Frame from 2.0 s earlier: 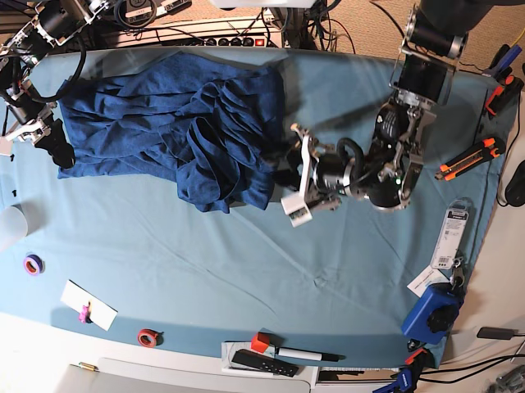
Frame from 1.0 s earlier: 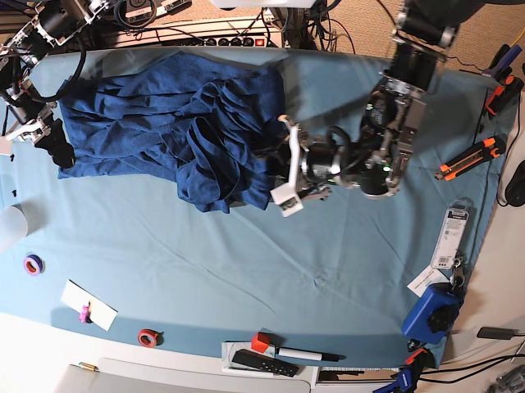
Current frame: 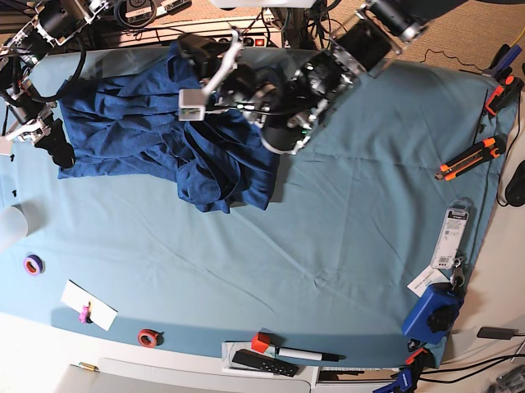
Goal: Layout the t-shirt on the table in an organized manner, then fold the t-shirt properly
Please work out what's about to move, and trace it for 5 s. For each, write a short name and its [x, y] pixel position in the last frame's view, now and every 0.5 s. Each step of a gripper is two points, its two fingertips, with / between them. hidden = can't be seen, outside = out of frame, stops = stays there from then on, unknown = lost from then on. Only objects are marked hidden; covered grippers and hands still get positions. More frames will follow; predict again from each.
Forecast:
robot's left gripper: [181, 45]/[181, 44] [180, 94]/[177, 73] [263, 159]/[252, 143] [255, 144]/[245, 128] [218, 103]/[217, 102] [172, 57]/[172, 56] [181, 106]/[181, 106] [244, 183]/[243, 182] [236, 184]/[236, 183] [226, 180]/[221, 171] [245, 201]/[234, 185]
robot's right gripper: [76, 161]/[70, 155] [76, 161]/[70, 155] [76, 161]/[70, 155] [76, 161]/[70, 155] [76, 161]/[70, 155] [76, 161]/[70, 155] [76, 161]/[70, 155] [80, 160]/[74, 155] [96, 157]/[91, 151] stops

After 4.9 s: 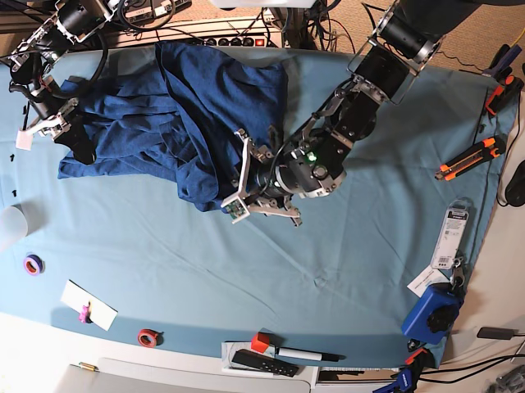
robot's left gripper: [244, 199]/[235, 186] [242, 198]/[236, 188] [240, 193]/[239, 192] [204, 184]/[203, 183] [163, 186]/[162, 185] [161, 221]/[160, 220] [161, 188]/[149, 168] [162, 197]/[150, 176] [169, 202]/[154, 177] [167, 209]/[153, 184] [189, 233]/[171, 210]
robot's right gripper: [96, 157]/[91, 151] [96, 157]/[91, 151] [96, 157]/[91, 151] [97, 157]/[92, 151] [97, 157]/[92, 151] [97, 157]/[93, 151] [97, 157]/[93, 151] [60, 157]/[50, 150] [69, 140]/[62, 130] [97, 150]/[87, 142] [101, 137]/[100, 136]

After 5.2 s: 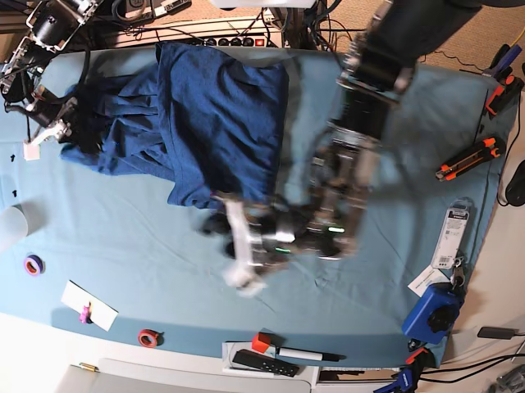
dark blue t-shirt: [185, 125] [197, 129] [217, 126] [221, 127] [226, 129] [228, 129] [229, 129] stops
robot's left gripper: [217, 253]/[196, 234] [323, 236]/[304, 222] [325, 227]/[305, 213] [324, 227]/[305, 213] [325, 223]/[305, 210] [325, 223]/[305, 210] [327, 223]/[307, 209] [327, 225]/[307, 211] [326, 220]/[307, 206] stops
robot's right gripper: [101, 146]/[100, 145] [125, 164]/[124, 164] [202, 138]/[200, 139] [236, 146]/[234, 148] [253, 167]/[251, 168] [272, 155]/[253, 170] [237, 177]/[213, 190] [185, 164]/[166, 168] [226, 151]/[207, 158] [223, 158]/[203, 169] [228, 132]/[208, 143]

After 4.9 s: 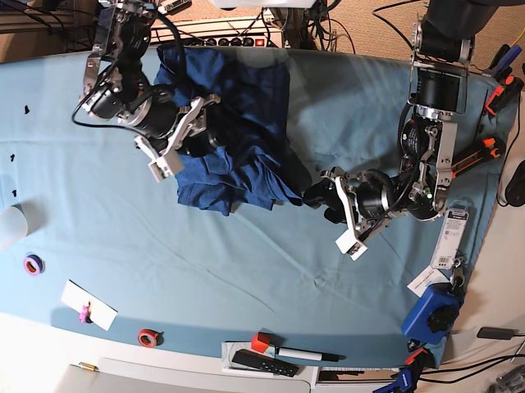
dark blue t-shirt: [231, 129] [234, 130] [240, 133] [242, 129] [243, 127] [243, 127] [244, 126] [245, 125] [243, 125] [242, 124] [230, 128]
robot's left gripper: [326, 220]/[307, 206] [326, 220]/[307, 206] [330, 222]/[310, 208] [330, 222]/[310, 208] [329, 222]/[309, 208] [329, 223]/[309, 209] [334, 188]/[318, 175] [331, 120]/[317, 108] [296, 116]/[279, 101] [262, 83]/[253, 71] [287, 115]/[284, 112]
robot's right gripper: [227, 134]/[208, 145] [244, 126]/[242, 127] [288, 77]/[287, 79] [302, 69]/[293, 84] [187, 174]/[163, 179] [217, 192]/[203, 189] [227, 174]/[224, 174] [226, 173]/[223, 173] [226, 173]/[223, 173] [226, 173]/[223, 173] [194, 189]/[192, 188]

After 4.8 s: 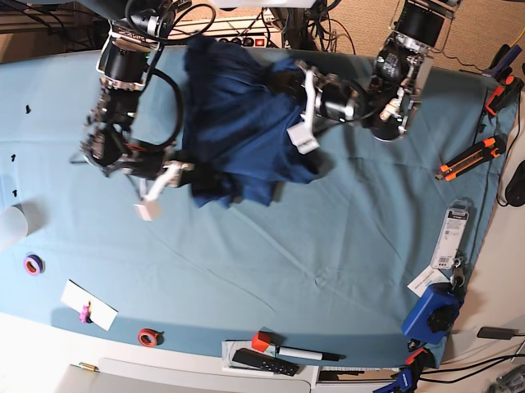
dark blue t-shirt: [242, 124] [212, 135] [154, 124] [134, 116] [136, 117] [139, 119] [141, 121] [143, 123] stops
robot's left gripper: [277, 92]/[275, 89] [260, 132]/[257, 128] [194, 149]/[192, 144] [177, 149]/[175, 144] [175, 149]/[172, 144] [179, 182]/[170, 162] [191, 179]/[178, 151] [196, 199]/[183, 169] [221, 198]/[209, 168] [239, 195]/[226, 168] [235, 193]/[221, 166]
robot's right gripper: [217, 177]/[215, 177] [170, 171]/[169, 171] [100, 135]/[99, 134] [74, 107]/[73, 105] [90, 116]/[89, 115] [88, 119]/[85, 116] [65, 143]/[61, 140] [63, 173]/[60, 170] [112, 187]/[103, 187] [133, 160]/[132, 160] [99, 169]/[98, 169]

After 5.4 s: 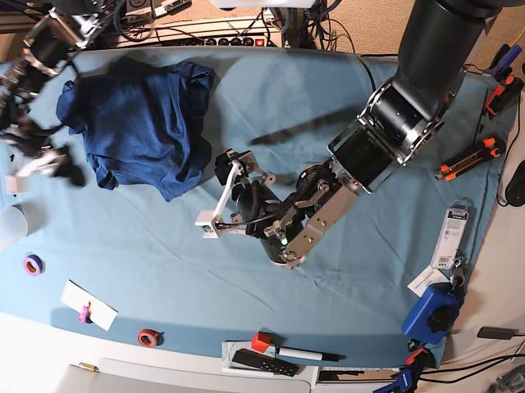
dark blue t-shirt: [141, 128] [141, 128] [142, 128] [146, 128] [145, 128] [119, 125] [92, 125] [78, 129] stops
robot's left gripper: [232, 190]/[219, 163] [230, 179]/[217, 153] [229, 180]/[216, 153] [229, 180]/[216, 154] [230, 183]/[217, 156] [229, 184]/[216, 157] [228, 184]/[215, 157] [227, 184]/[214, 158] [226, 185]/[213, 158] [223, 189]/[210, 161] [215, 288]/[201, 266]
robot's right gripper: [90, 178]/[78, 173] [72, 143]/[61, 136] [89, 142]/[85, 134] [109, 143]/[104, 137] [120, 135]/[119, 134] [73, 124]/[72, 123] [49, 130]/[46, 129] [37, 131]/[34, 130] [40, 134]/[24, 128] outside outside

